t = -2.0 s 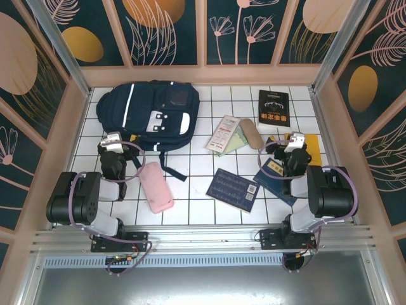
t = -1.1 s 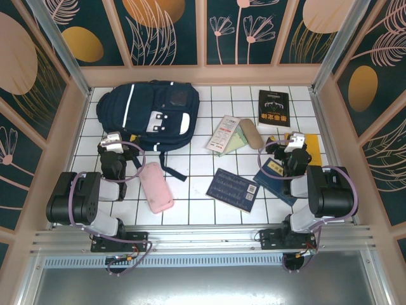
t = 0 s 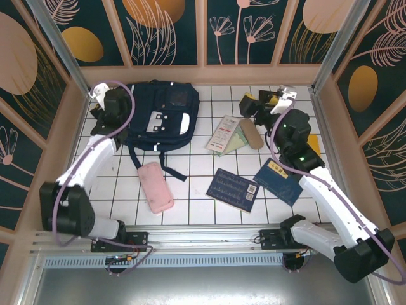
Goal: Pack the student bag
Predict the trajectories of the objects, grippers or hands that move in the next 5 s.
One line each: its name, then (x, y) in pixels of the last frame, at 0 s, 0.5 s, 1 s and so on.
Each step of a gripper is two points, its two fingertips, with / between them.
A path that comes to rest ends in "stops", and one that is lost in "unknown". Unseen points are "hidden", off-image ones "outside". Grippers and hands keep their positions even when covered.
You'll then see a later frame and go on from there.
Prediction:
navy backpack: (149, 116) (155, 116) (161, 115) (167, 115) (167, 116) (166, 116) (166, 117) (167, 118) (167, 117) (169, 115) (172, 114)
robot's left gripper: (99, 107)/(120, 93) (103, 124)/(119, 111) (120, 131)/(128, 121) (145, 146)/(152, 135) (150, 138)/(165, 127) (115, 123)/(131, 110) (127, 127)/(139, 117) (129, 135)/(139, 124) (143, 139)/(143, 139) (143, 123)/(143, 122) (149, 114)/(149, 113)
robot's right gripper: (246, 94)/(269, 96) (222, 133)/(239, 132) (194, 144)/(208, 145) (189, 129)/(203, 134) (192, 115)/(206, 118) (192, 114)/(206, 118) (187, 129)/(200, 135) (194, 128)/(197, 129) (195, 116)/(195, 117) (197, 104)/(212, 111) (192, 117)/(204, 131)

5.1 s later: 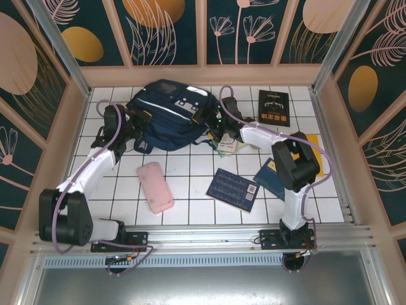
navy backpack: (173, 114) (176, 115) (180, 116) (185, 114) (190, 112) (194, 110) (196, 108) stops
robot's left gripper: (149, 116)/(149, 116) (168, 129)/(168, 129) (184, 128)/(184, 128) (184, 125)/(184, 124) (184, 124)/(185, 122) (164, 120)/(180, 115) (161, 146)/(172, 139) (172, 141)/(181, 135) (174, 137)/(183, 132) (177, 136)/(185, 130) (177, 136)/(183, 132)
robot's right gripper: (195, 119)/(207, 132) (185, 95)/(197, 103) (214, 90)/(231, 97) (205, 132)/(215, 149) (201, 130)/(202, 132) (228, 116)/(229, 116) (239, 108)/(239, 108) (240, 103)/(240, 103) stops

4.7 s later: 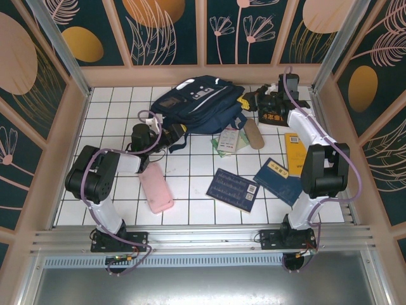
navy backpack: (198, 105) (198, 105) (198, 106) (197, 107) (194, 109) (188, 117) (183, 123) (181, 126) stops
robot's left gripper: (178, 133)/(185, 128) (177, 137)/(181, 134) (178, 136)/(179, 135) (180, 138)/(181, 137) (191, 137)/(192, 136) (197, 141)/(198, 140) (197, 152)/(198, 151) (197, 159)/(197, 158) (184, 160)/(192, 155) (161, 154)/(171, 148) (161, 154)/(171, 149)
robot's right gripper: (238, 100)/(238, 101) (238, 100)/(239, 100) (239, 100)/(239, 100) (237, 103)/(237, 103) (232, 109)/(232, 109) (224, 130)/(224, 130) (209, 147)/(210, 148) (201, 158)/(205, 154) (207, 154)/(211, 151) (198, 165)/(203, 163) (199, 165)/(199, 165)

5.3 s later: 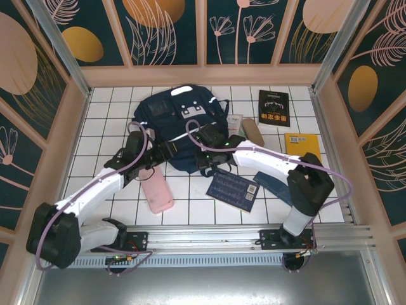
navy backpack: (181, 127) (181, 127) (181, 128) (179, 129) (174, 131) (171, 135) stops
robot's left gripper: (162, 155)/(173, 149) (172, 160)/(180, 150) (175, 155)/(175, 155) (166, 152)/(166, 151) (159, 150)/(160, 150) (146, 144)/(157, 133) (166, 164)/(176, 151) (170, 166)/(176, 157) (173, 162)/(173, 162) (168, 159)/(169, 158) (164, 151)/(164, 150)
robot's right gripper: (200, 161)/(200, 161) (198, 160)/(198, 160) (198, 162)/(198, 162) (205, 159)/(205, 159) (211, 153)/(211, 153) (192, 162)/(192, 162) (185, 163)/(185, 163) (185, 167)/(186, 167) (188, 168)/(188, 167) (191, 165)/(191, 165) (195, 160)/(195, 160)

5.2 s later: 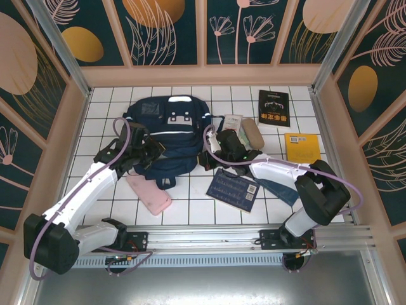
navy backpack: (167, 137) (166, 137) (155, 136) (152, 138) (153, 136) (156, 134) (159, 132) stops
robot's left gripper: (161, 151)/(161, 150) (155, 140)/(156, 139) (152, 137)/(152, 137) (153, 135)/(153, 135) (162, 131)/(162, 131) (166, 133)/(167, 131) (154, 119)/(171, 122) (163, 127)/(179, 137) (171, 130)/(172, 130) (179, 142)/(180, 143) (184, 149)/(196, 154)
robot's right gripper: (199, 158)/(200, 158) (204, 145)/(204, 145) (196, 130)/(197, 130) (207, 125)/(215, 126) (191, 122)/(201, 135) (178, 125)/(180, 131) (186, 120)/(186, 122) (186, 121)/(187, 123) (186, 117)/(191, 125) (230, 123)/(244, 132) (245, 178)/(260, 188)

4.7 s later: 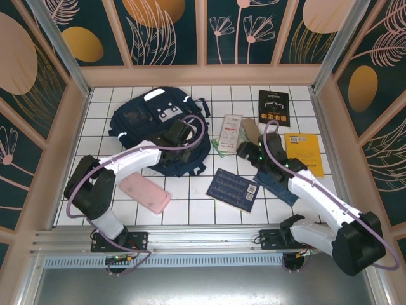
dark blue book with QR codes: (233, 190) (233, 190) (233, 190) (232, 188) (230, 185) (232, 181) (231, 173) (231, 170) (232, 168) (233, 165) (233, 163)
robot's left gripper: (182, 147)/(186, 149) (197, 150)/(208, 153) (209, 172)/(219, 172) (214, 177)/(223, 177) (214, 177)/(223, 177) (200, 177)/(211, 175) (201, 172)/(211, 163) (201, 175)/(207, 159) (212, 166)/(216, 152) (212, 156)/(213, 154) (211, 153)/(212, 151)
robot's right gripper: (241, 149)/(256, 158) (243, 188)/(257, 199) (243, 191)/(257, 203) (242, 189)/(253, 200) (242, 184)/(245, 188) (243, 180)/(244, 182) (245, 173)/(245, 175) (245, 170)/(245, 172) (246, 169)/(246, 171) (247, 161)/(249, 176) (248, 160)/(252, 177)

